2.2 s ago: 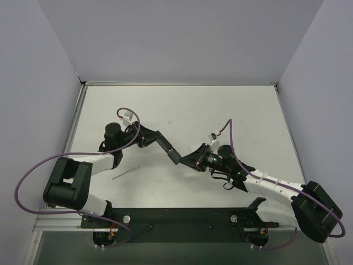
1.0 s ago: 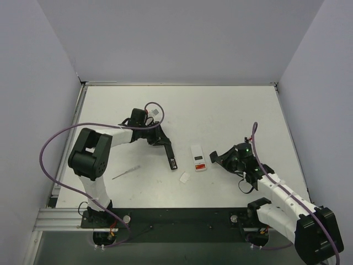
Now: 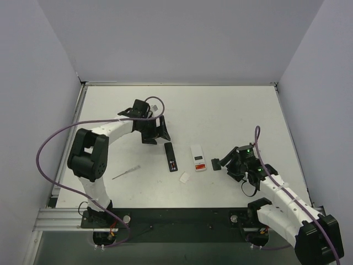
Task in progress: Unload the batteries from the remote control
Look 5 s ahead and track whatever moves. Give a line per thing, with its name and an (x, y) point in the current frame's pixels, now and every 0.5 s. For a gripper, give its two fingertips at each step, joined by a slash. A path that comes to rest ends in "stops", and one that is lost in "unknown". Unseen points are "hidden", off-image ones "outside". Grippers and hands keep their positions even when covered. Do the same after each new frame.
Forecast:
thin clear-handled screwdriver: (126, 172) (126, 172) (126, 172) (126, 172) (127, 171) (129, 170) (144, 152) (162, 142) (169, 138) stops
robot's left gripper: (156, 143)/(170, 139) (119, 148)/(132, 136) (120, 170)/(127, 155) (124, 178)/(129, 165) (126, 176)/(129, 168) (129, 170)/(129, 170) (140, 149)/(140, 149) (164, 139)/(164, 139) (170, 138)/(170, 138) stops
robot's right gripper: (219, 164)/(227, 171) (220, 163)/(228, 170) (220, 163)/(227, 170) (218, 163)/(226, 170) (216, 163)/(224, 169) (213, 161)/(221, 166) (200, 152)/(207, 154) (181, 154)/(186, 154) (175, 152)/(180, 152) (181, 154)/(187, 151) (177, 152)/(182, 150)

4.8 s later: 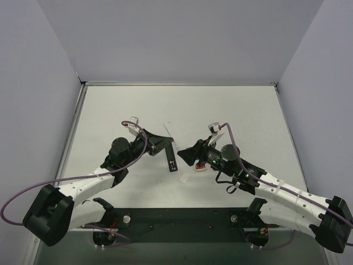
thin clear-handled screwdriver: (172, 138) (170, 139) (170, 139) (176, 141) (180, 148) (181, 153) (179, 154) (177, 151) (174, 143) (174, 140) (177, 140)
robot's left gripper: (172, 139)/(172, 139) (171, 140)/(171, 140) (171, 140)/(171, 139) (171, 147)/(175, 141) (173, 154)/(177, 147) (174, 155)/(178, 146) (176, 154)/(178, 149) (178, 148)/(178, 148) (174, 136)/(174, 136) stops
robot's right gripper: (179, 152)/(185, 150) (177, 151)/(180, 150) (176, 151)/(176, 150) (184, 151)/(185, 151) (187, 156)/(188, 156) (185, 158)/(186, 157) (183, 160)/(184, 159) (179, 152)/(187, 146) (179, 143)/(186, 138) (177, 140)/(183, 137) (177, 142)/(181, 140)

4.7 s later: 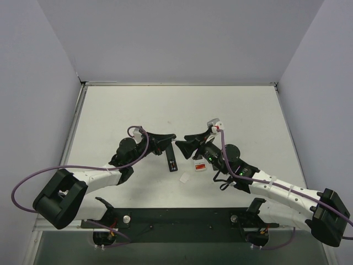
thin clear-handled screwdriver: (174, 140) (179, 139) (185, 138) (189, 149) (187, 159) (185, 159) (183, 160) hidden hidden hidden hidden
robot's left gripper: (175, 135)/(175, 135) (175, 135)/(174, 135) (175, 146)/(173, 134) (159, 145)/(165, 136) (158, 153)/(167, 146) (162, 155)/(171, 149) (168, 152)/(175, 146) (167, 153)/(174, 149) (167, 154)/(172, 151) (167, 157)/(169, 156) (166, 159)/(169, 157)
robot's right gripper: (177, 141)/(183, 137) (177, 142)/(179, 141) (186, 139)/(186, 139) (189, 155)/(189, 155) (186, 158)/(186, 157) (183, 160)/(183, 159) (183, 161)/(183, 160) (180, 161)/(180, 160) stops

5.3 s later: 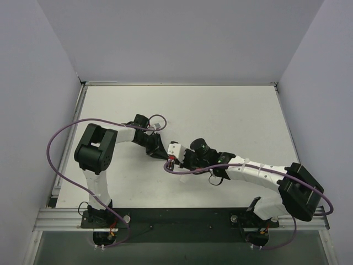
robot's right gripper: (179, 162)/(179, 161) (180, 164)/(180, 164) (181, 165)/(181, 164) (181, 165)/(182, 164) (183, 165)/(183, 165) (185, 165)/(185, 164) (182, 165)/(182, 164) (185, 166)/(185, 165) (186, 166)/(186, 166) (186, 168)/(187, 167) (184, 165)/(185, 164)

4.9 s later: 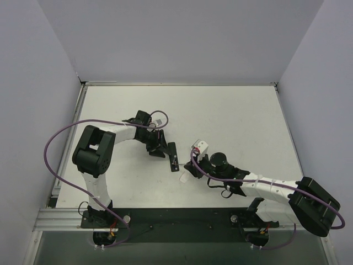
small dark battery: (176, 164) (179, 162) (184, 159) (186, 156) (185, 157) hidden hidden hidden hidden hidden hidden
robot's right gripper: (185, 166)/(185, 165) (185, 164)/(185, 163) (190, 162)/(191, 161) (192, 162)/(193, 162) (189, 166)/(190, 165) (187, 166)/(188, 165) (183, 165)/(183, 164) (182, 167)/(183, 166) (182, 164)/(183, 163) (182, 163)/(182, 162) (181, 160)/(181, 159)

